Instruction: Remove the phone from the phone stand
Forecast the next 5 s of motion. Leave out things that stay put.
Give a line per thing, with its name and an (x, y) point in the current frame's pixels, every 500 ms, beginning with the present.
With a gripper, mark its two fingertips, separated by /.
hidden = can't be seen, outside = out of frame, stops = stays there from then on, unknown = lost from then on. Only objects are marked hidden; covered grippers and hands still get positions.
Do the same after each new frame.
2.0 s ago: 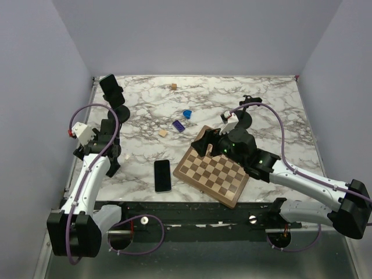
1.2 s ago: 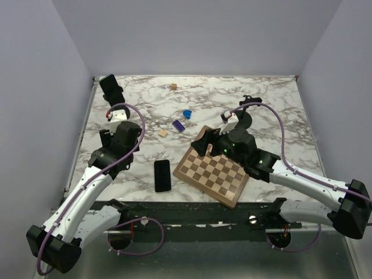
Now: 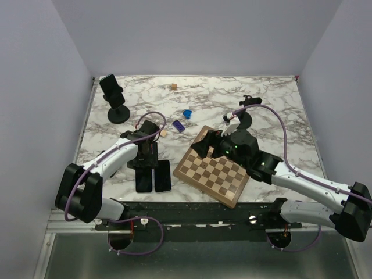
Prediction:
black phone with teal edge: (112, 91) (112, 91) (112, 91) (112, 91) (112, 91) (112, 91) (112, 91) (113, 91) (114, 91) (116, 91) (127, 94)
black round-base phone stand: (117, 106) (117, 106) (117, 106) (117, 106) (117, 106) (117, 106) (117, 106) (117, 107) (117, 107) (118, 108) (128, 110)
robot's left gripper: (138, 168)/(152, 167) (138, 170)/(153, 170) (138, 166)/(153, 167) (136, 163)/(154, 163) (125, 148)/(145, 143) (102, 123)/(121, 112) (91, 104)/(104, 93) (98, 95)/(103, 88) (104, 84)/(109, 81) (106, 83)/(107, 82) (127, 86)/(127, 86)
robot's right gripper: (192, 144)/(206, 141) (193, 145)/(207, 142) (193, 145)/(207, 142) (193, 145)/(207, 142) (190, 147)/(204, 145) (187, 149)/(200, 148) (187, 148)/(199, 148) (182, 152)/(195, 151) (178, 151)/(190, 150) (177, 152)/(189, 150) (175, 154)/(187, 152)

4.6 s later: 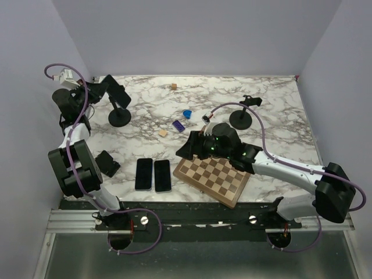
black phone with teal edge: (117, 91) (129, 95) (142, 98) (152, 101) stops
black round-base phone stand: (119, 109) (130, 111) (142, 113) (152, 115) stops
robot's left gripper: (107, 83)/(107, 83) (130, 87)/(130, 87) (145, 90)/(145, 90) (141, 92)/(146, 90) (127, 84)/(134, 81) (121, 82)/(129, 80) (114, 80)/(122, 78) (119, 84)/(131, 84) (123, 116)/(132, 113) (130, 112)/(136, 108) (139, 112)/(143, 111)
robot's right gripper: (177, 153)/(189, 151) (175, 154)/(187, 153) (177, 152)/(191, 151) (163, 133)/(179, 130) (143, 105)/(161, 101) (138, 97)/(156, 91) (140, 98)/(156, 93) (140, 98)/(155, 93) (140, 98)/(154, 93) stops

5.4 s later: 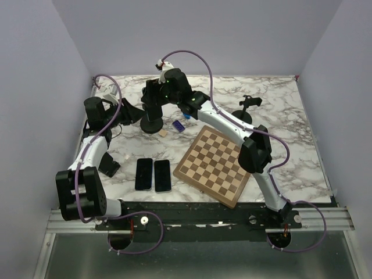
light wooden block: (163, 133) (163, 133) (163, 133) (163, 133) (163, 133) (163, 133) (172, 138) stops
robot's left gripper: (142, 112)/(146, 111) (145, 106)/(147, 107) (146, 105)/(148, 105) (147, 106)/(152, 106) (148, 108)/(151, 108) (149, 107)/(151, 107) (147, 107)/(149, 107) (149, 108)/(152, 108) (136, 105)/(145, 103) (111, 107)/(124, 101) (111, 107)/(123, 101)
robot's right gripper: (141, 100)/(155, 96) (142, 100)/(155, 96) (141, 101)/(154, 97) (141, 101)/(154, 97) (141, 101)/(154, 97) (145, 101)/(154, 95) (152, 101)/(154, 100) (146, 104)/(162, 101) (146, 101)/(165, 99) (138, 97)/(159, 96) (143, 98)/(163, 96)

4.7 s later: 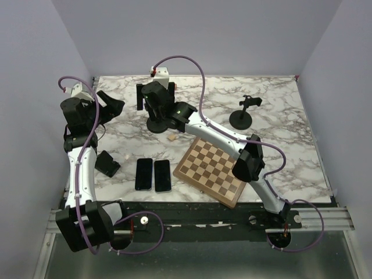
robot's left gripper: (111, 107)/(123, 101) (111, 108)/(123, 101) (112, 108)/(124, 102) (125, 109)/(132, 105) (143, 107)/(150, 106) (148, 107)/(152, 107) (149, 106)/(153, 106) (152, 107)/(153, 107) (154, 108)/(155, 108) stops
robot's right gripper: (141, 98)/(162, 96) (144, 98)/(164, 95) (145, 97)/(161, 94) (146, 95)/(161, 92) (147, 98)/(160, 94) (146, 101)/(158, 97) (146, 102)/(157, 97) (146, 101)/(157, 97) (153, 102)/(159, 97) (156, 101)/(162, 98) (152, 97)/(169, 95)

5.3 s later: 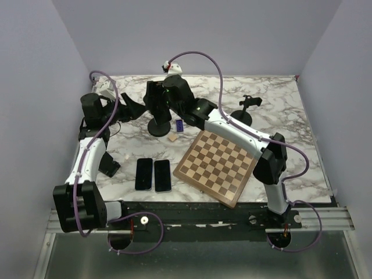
robot's left gripper: (139, 108)/(147, 107) (122, 107)/(133, 104) (123, 108)/(132, 104) (124, 108)/(132, 105) (132, 110)/(136, 108) (148, 112)/(152, 111) (153, 109)/(159, 110) stops
robot's right gripper: (145, 98)/(165, 95) (144, 99)/(164, 95) (145, 101)/(163, 96) (147, 102)/(163, 96) (147, 101)/(162, 95) (149, 99)/(164, 93) (148, 101)/(162, 95) (148, 101)/(162, 95) (147, 101)/(161, 95) (149, 102)/(160, 96) (151, 103)/(158, 97)

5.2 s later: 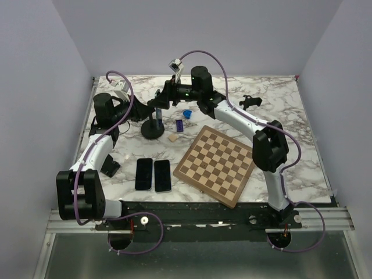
black phone with teal edge: (158, 109) (164, 116) (185, 119) (221, 120) (261, 128) (281, 144) (282, 150) stops
robot's left gripper: (153, 108)/(155, 108) (150, 109)/(152, 109) (141, 107)/(150, 106) (135, 104)/(146, 103) (133, 104)/(144, 103) (133, 105)/(143, 104) (134, 106)/(143, 104) (134, 106)/(144, 104) (138, 107)/(148, 109) (121, 109)/(135, 117) (95, 116)/(112, 121)
robot's right gripper: (149, 105)/(155, 100) (154, 103)/(160, 97) (172, 115)/(183, 112) (209, 109)/(225, 109) (282, 113)/(294, 124) (289, 135)/(294, 150) (292, 139)/(295, 155) (294, 133)/(302, 151) (281, 98)/(289, 111) (285, 83)/(297, 88) (292, 85)/(304, 95)

